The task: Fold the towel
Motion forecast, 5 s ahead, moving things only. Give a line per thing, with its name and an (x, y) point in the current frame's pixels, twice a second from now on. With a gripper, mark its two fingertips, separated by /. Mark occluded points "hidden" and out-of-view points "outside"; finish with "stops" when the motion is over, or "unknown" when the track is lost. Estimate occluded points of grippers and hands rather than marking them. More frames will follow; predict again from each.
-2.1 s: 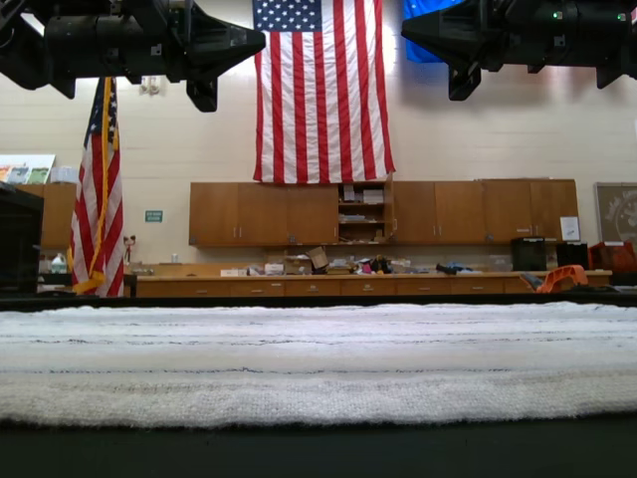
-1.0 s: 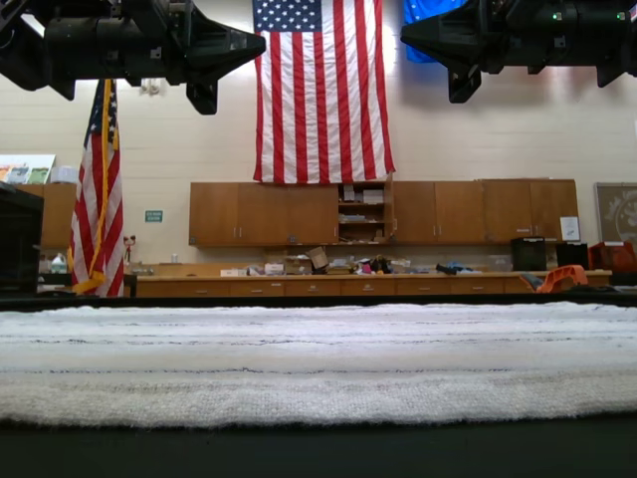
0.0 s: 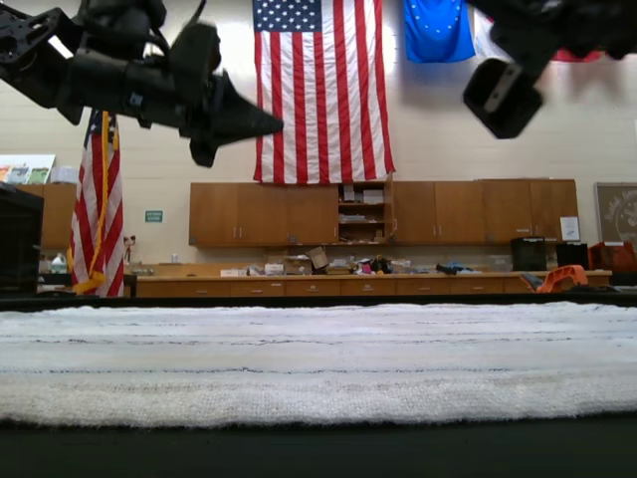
left gripper: (282, 123)/(282, 127) (292, 209)/(290, 212) (302, 245)/(304, 242) (311, 278)/(313, 275) (320, 301)/(322, 296) (322, 308)/(324, 302) (317, 309)/(319, 304) (313, 308)/(316, 304) stops
right gripper: (466, 0)/(464, 0) (460, 64)/(436, 132) (493, 112)/(445, 185) (558, 248)/(468, 289) (577, 269)/(476, 306) (582, 250)/(481, 294) (545, 275)/(461, 308) (479, 326)/(423, 337) (407, 380)/(383, 367) (375, 400)/(366, 381) (434, 370)/(424, 357)

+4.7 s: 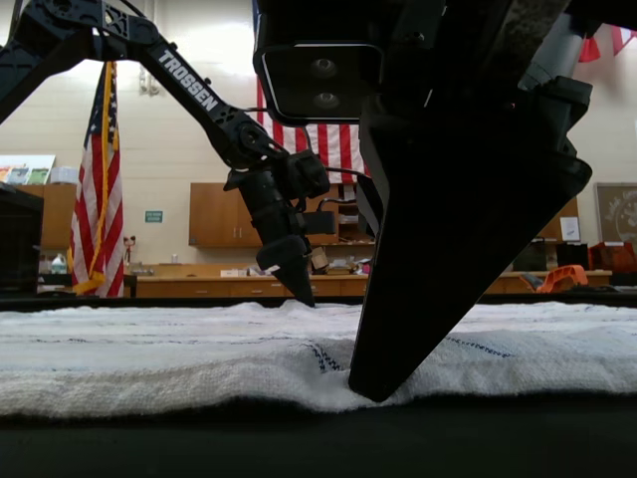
white striped towel: (318, 348) (321, 347) (341, 299) (360, 251) (379, 225) (385, 215) (378, 213) (379, 197) (377, 181) (358, 172) (353, 169)
left gripper: (311, 307)/(313, 304) (310, 307)/(313, 304) (303, 263)/(305, 260) (296, 219)/(298, 216) (278, 178)/(280, 175) (255, 140)/(258, 137) (232, 108)/(235, 105) (211, 77)/(215, 73) (198, 42)/(200, 39) (177, 24)/(179, 20) (179, 19)/(181, 15)
right gripper: (372, 398)/(366, 382) (476, 351)/(462, 341) (450, 226)/(447, 220) (425, 101)/(433, 100) (451, 35)/(458, 35) (485, 12)/(489, 12) (509, 24)/(512, 23) (523, 18)/(527, 17) (527, 8)/(532, 8) (536, 29)/(538, 33) (536, 36)/(539, 40)

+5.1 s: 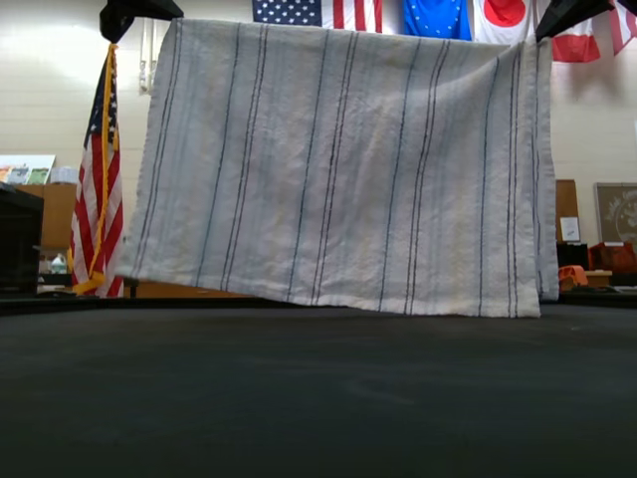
white striped towel: (352, 168) (347, 162) (343, 169) (345, 170) (343, 171) (337, 176) (343, 173) (351, 192) (351, 212) (349, 213) (346, 214)
left gripper: (181, 18)/(183, 14) (180, 6)/(182, 2) (178, 2)/(179, 0) (168, 2)/(170, 0) (159, 8)/(161, 4) (153, 16)/(154, 12) (159, 19)/(161, 15) (175, 55)/(177, 51) (196, 77)/(198, 73) (201, 83)/(203, 79) (206, 89)/(207, 86)
right gripper: (535, 37)/(538, 41) (524, 23)/(527, 27) (520, 18)/(523, 22) (534, 25)/(537, 29) (543, 31)/(545, 35) (541, 33)/(543, 38) (542, 30)/(544, 35) (532, 61)/(535, 66) (509, 81)/(512, 85) (497, 89)/(500, 93) (485, 98)/(488, 102)

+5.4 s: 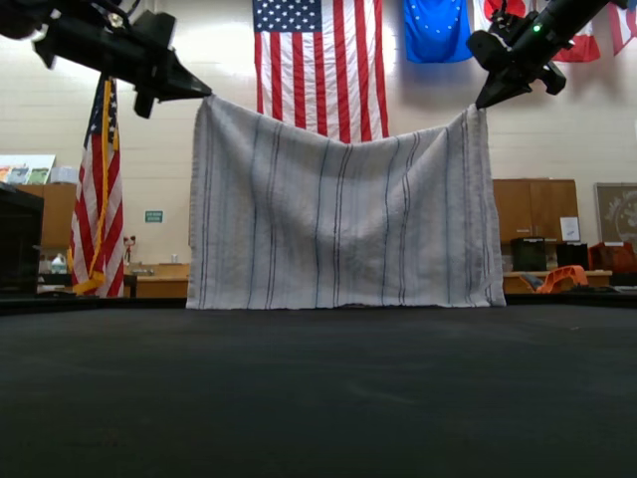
white striped towel: (344, 215) (347, 231) (349, 247) (348, 265) (345, 280) (341, 289) (339, 310) (338, 323) stops
left gripper: (210, 95)/(211, 91) (189, 105)/(190, 101) (166, 117)/(167, 112) (132, 132)/(134, 126) (84, 158)/(85, 152) (29, 213)/(31, 207) (4, 274)/(4, 268) (0, 299)/(0, 285) (40, 267)/(39, 222) (91, 237)/(92, 168) (144, 262)/(161, 225)
right gripper: (476, 105)/(479, 109) (503, 118)/(507, 123) (534, 136)/(539, 141) (582, 166)/(589, 171) outside outside outside outside outside outside outside

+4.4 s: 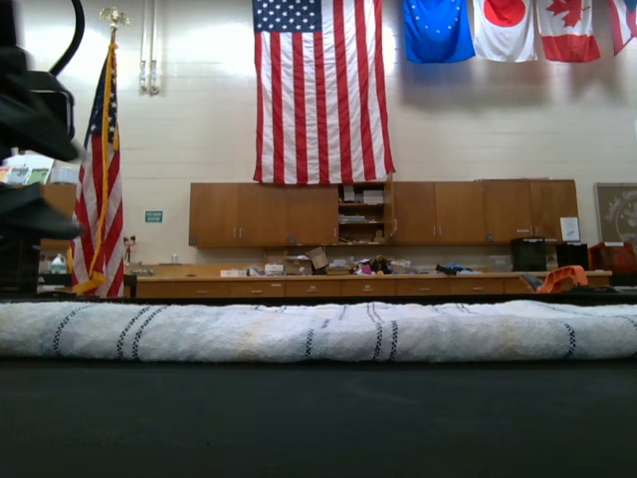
white striped towel: (338, 328) (338, 328) (338, 328) (338, 328) (338, 328) (338, 327) (336, 325) (326, 314) (326, 321) stops
left gripper: (81, 232)/(78, 156) (133, 257)/(147, 213) (175, 285)/(203, 267) (178, 309)/(206, 295) (189, 310)/(209, 305) (195, 302)/(202, 299) (189, 285)/(196, 282) (170, 238)/(177, 235) (144, 278)/(151, 275) (157, 295)/(164, 292) (152, 302)/(159, 299)

